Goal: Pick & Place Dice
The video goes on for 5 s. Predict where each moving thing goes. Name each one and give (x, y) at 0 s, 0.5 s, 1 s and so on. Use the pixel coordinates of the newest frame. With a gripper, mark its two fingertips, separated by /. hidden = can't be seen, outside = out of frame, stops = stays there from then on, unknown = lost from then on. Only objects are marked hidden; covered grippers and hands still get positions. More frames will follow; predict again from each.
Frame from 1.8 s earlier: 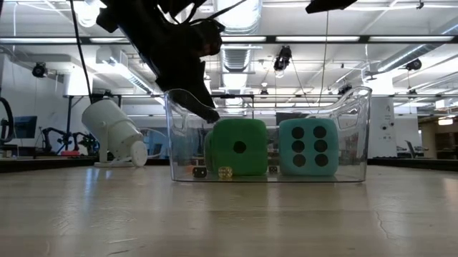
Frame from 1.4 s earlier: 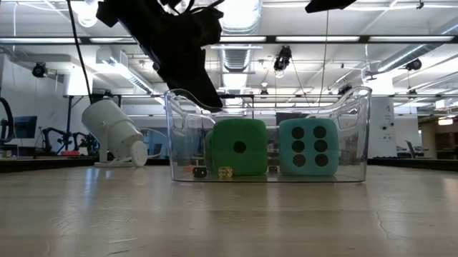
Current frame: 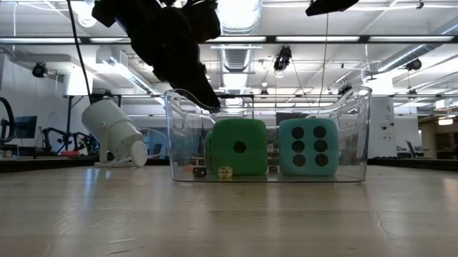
small black die: (200, 172) (200, 172) (200, 172) (200, 172) (200, 172) (200, 172) (200, 172) (198, 172) (194, 173) (190, 173) (188, 173)
robot's left gripper: (219, 110)/(216, 105) (218, 109)/(213, 107) (218, 109)/(214, 108) (219, 108)/(216, 106) (220, 107)/(216, 106) (220, 107)/(217, 106) (221, 106)/(216, 105) (224, 110)/(219, 111) (224, 116)/(222, 118) (230, 109)/(228, 109) (210, 80)/(208, 79)

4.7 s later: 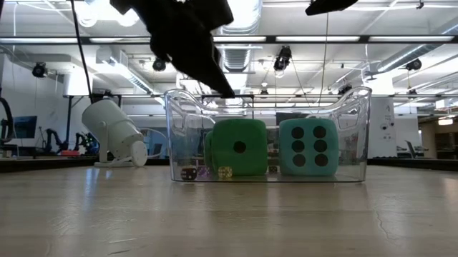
clear plastic bin: (268, 139) (268, 139) (268, 139) (270, 139) (281, 139) stops
small black die: (188, 173) (188, 173) (188, 173) (190, 174) (200, 175) stops
robot's left gripper: (232, 96)/(230, 95) (190, 83)/(188, 83) (170, 135)/(170, 138) (184, 142)/(184, 143) (184, 143)/(182, 145) (186, 151)/(184, 153) (189, 164)/(188, 166) (189, 171)/(189, 174) (189, 173)/(188, 174) (188, 150)/(188, 150) (184, 96)/(184, 95)

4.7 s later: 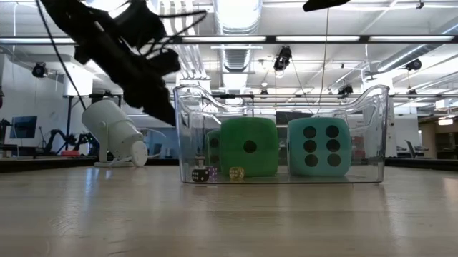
small orange die: hidden hidden hidden hidden hidden hidden hidden hidden (197, 69) (198, 72) (201, 77)
robot's left gripper: (184, 128)/(184, 128) (184, 88)/(183, 87) (193, 75)/(191, 72) (203, 101)/(201, 99) (197, 105)/(194, 101) (203, 88)/(200, 83) (190, 102)/(185, 99) (199, 91)/(196, 86) (199, 76)/(194, 68) (208, 86)/(203, 78) (208, 85)/(203, 77)

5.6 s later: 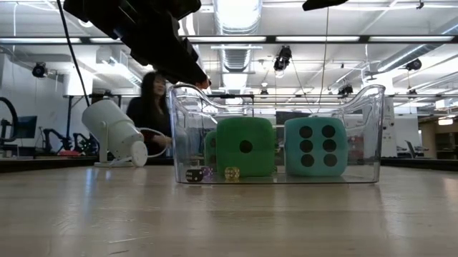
small orange die: (205, 84) (206, 84) (207, 85) (215, 81) hidden (198, 166) hidden hidden hidden hidden hidden
robot's left gripper: (208, 85)/(203, 79) (209, 86)/(206, 83) (212, 87)/(205, 79) (222, 74)/(220, 71) (234, 99)/(233, 96) (230, 115)/(229, 113) (240, 94)/(239, 92) (226, 84)/(224, 82) (202, 76)/(199, 73) (165, 54)/(161, 49) (151, 58)/(146, 53)
robot's right gripper: outside/(304, 9) outside/(304, 9) outside/(304, 9) outside/(304, 9) outside/(304, 8) outside/(304, 8) outside/(304, 8) outside/(304, 8) (318, 2)/(304, 14) (313, 12)/(307, 21) (314, 14)/(306, 20)

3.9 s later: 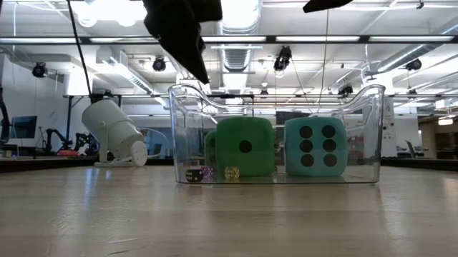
robot's left gripper: (206, 85)/(204, 83) (170, 56)/(166, 52) (151, 56)/(146, 51) (153, 56)/(148, 50) (155, 50)/(151, 44) (154, 51)/(150, 45) (152, 47)/(146, 39) (150, 40)/(143, 31) stops
robot's right gripper: outside/(304, 11) (312, 11)/(307, 20) (314, 14)/(306, 20) (292, 17)/(297, 30) (246, 54)/(267, 66) (236, 92)/(262, 96) (216, 108)/(242, 115) (224, 124)/(251, 127) (224, 131)/(251, 134) (225, 140)/(252, 142) (224, 140)/(251, 142)

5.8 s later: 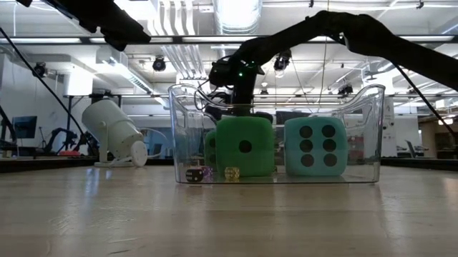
robot's right gripper: (219, 143)/(245, 146) (216, 142)/(243, 146) (217, 143)/(243, 147) (218, 144)/(244, 148) (220, 144)/(242, 148) (219, 144)/(243, 148) (220, 147)/(245, 150) (219, 145)/(243, 148) (225, 144)/(248, 146) (235, 140)/(255, 141) (238, 136)/(256, 137)

